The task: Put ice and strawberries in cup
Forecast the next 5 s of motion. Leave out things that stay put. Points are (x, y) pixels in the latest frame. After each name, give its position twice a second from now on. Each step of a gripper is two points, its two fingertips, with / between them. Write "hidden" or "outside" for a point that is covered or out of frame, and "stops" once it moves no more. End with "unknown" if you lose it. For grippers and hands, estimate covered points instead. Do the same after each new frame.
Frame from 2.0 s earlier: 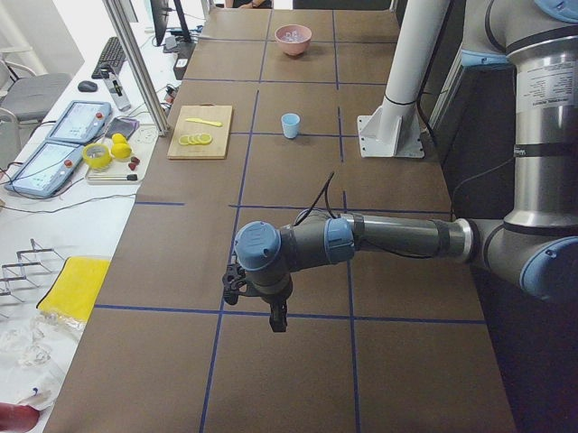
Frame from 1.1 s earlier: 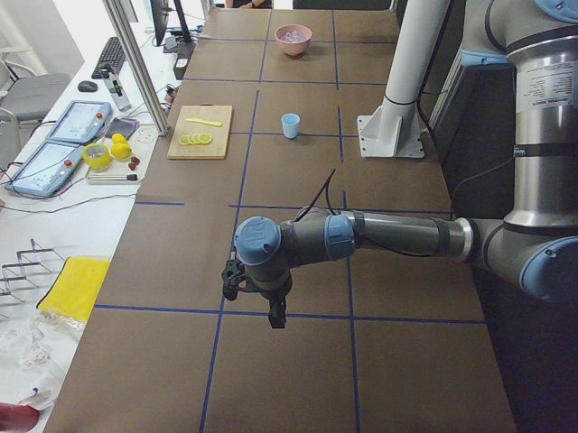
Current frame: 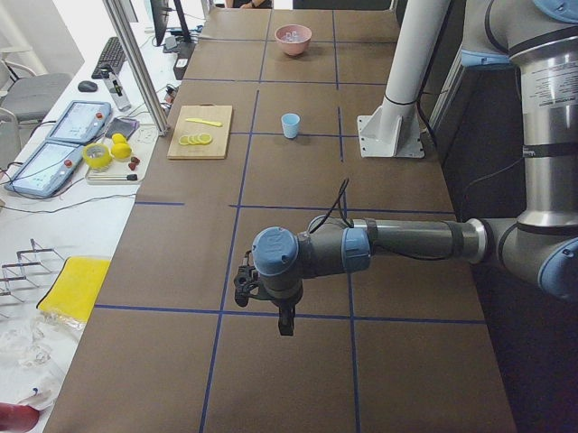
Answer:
left gripper: (286, 335)/(286, 327) (285, 334)/(285, 326) (284, 333)/(284, 325) (282, 330)/(282, 322) (281, 326)/(281, 319) stops
right gripper: outside outside (295, 17)/(302, 12) (295, 25)/(302, 18) (294, 32)/(302, 25) (294, 37)/(302, 29) (294, 39)/(302, 31) (293, 40)/(301, 33) (292, 41)/(299, 35) stops

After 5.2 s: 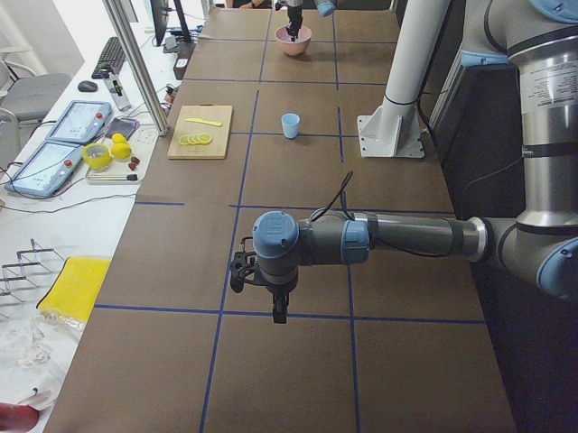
clear ice cube: (294, 39) (293, 37) (296, 52) (300, 68) (300, 85) (293, 103) (287, 118) hidden hidden hidden hidden
right gripper: (293, 41)/(295, 38) (292, 38)/(295, 35) (295, 53)/(298, 50) (298, 70)/(303, 67) (297, 87)/(303, 84) (290, 104)/(296, 102) (284, 117)/(290, 115) (283, 102)/(291, 100) (283, 88)/(292, 84) (282, 72)/(293, 68) (284, 44)/(289, 38)

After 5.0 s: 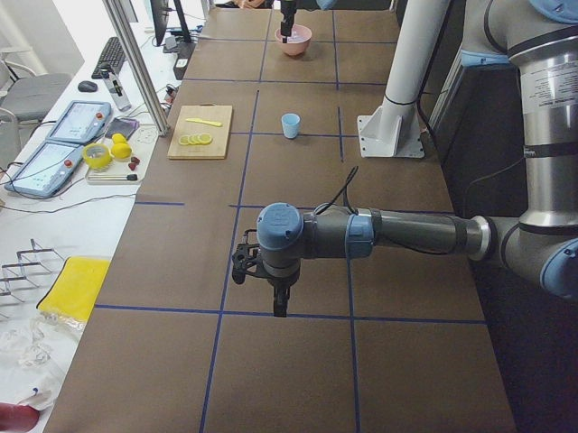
right gripper: (284, 42)/(289, 36) (286, 31)/(289, 25) (289, 25)/(290, 20) (292, 30)/(293, 25) (294, 33)/(294, 28) (296, 35)/(296, 30) (298, 37)/(297, 33) (296, 36)/(296, 33) (295, 35)/(295, 33) (292, 33)/(293, 31) (291, 46)/(292, 44)

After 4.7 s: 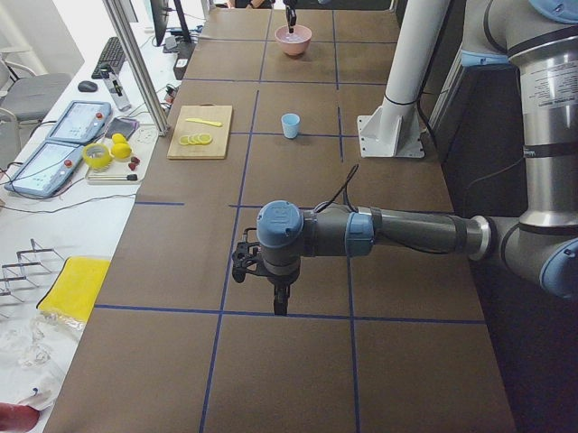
clear ice cube: (291, 32) (292, 59) (293, 85) (293, 106) (292, 111) (291, 116) hidden hidden hidden hidden hidden
right gripper: (291, 32)/(292, 31) (292, 59)/(293, 57) (293, 85)/(294, 83) (293, 107)/(294, 105) (292, 112)/(293, 109) (291, 117)/(292, 113) (289, 113)/(289, 107) (287, 94)/(288, 87) (287, 67)/(288, 60) (288, 44)/(289, 38) (288, 34)/(288, 29)

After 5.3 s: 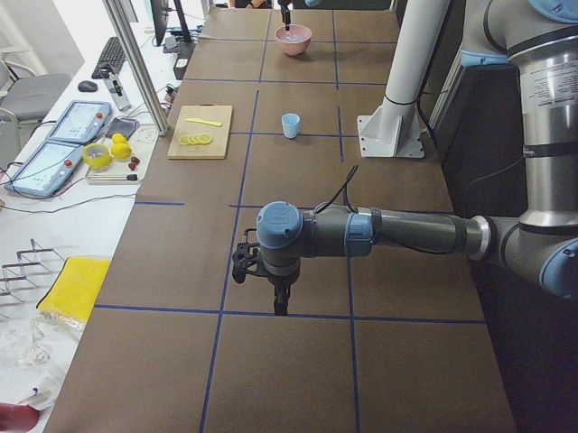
clear ice cube: (290, 38) (290, 38) (290, 38) (290, 38) (290, 38) (290, 38) (289, 37) (287, 36) (285, 40) (285, 63) (285, 87)
right gripper: (287, 30)/(288, 25) (289, 32)/(290, 27) (291, 34)/(291, 30) (291, 36)/(291, 32) (291, 37)/(291, 34) (290, 38)/(290, 35) (288, 38)/(289, 35) (286, 37)/(287, 34) (284, 40)/(286, 38) (284, 65)/(287, 62) (284, 89)/(288, 86)

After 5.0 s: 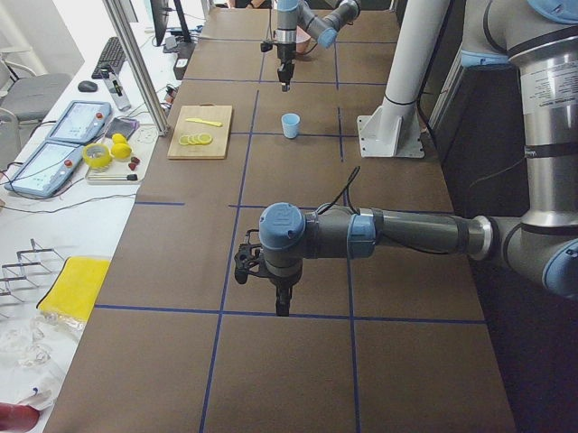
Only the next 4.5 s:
clear ice cube: (285, 88) (290, 103) (294, 116) hidden hidden hidden hidden hidden hidden hidden
left gripper: (283, 316)/(284, 309) (281, 311)/(282, 304) (280, 307)/(281, 300) (282, 308)/(283, 301) (284, 309)/(285, 302) (285, 303)/(286, 296) (285, 290)/(286, 283) (284, 279)/(285, 273) (282, 273)/(283, 267) (280, 267)/(281, 262)
right gripper: (284, 90)/(288, 88) (289, 105)/(293, 102) (293, 118)/(297, 115) (292, 119)/(296, 116) (290, 120)/(296, 116) (286, 108)/(293, 104) (280, 84)/(289, 80) (278, 65)/(287, 61) (281, 58)/(290, 53) (285, 51)/(293, 46)

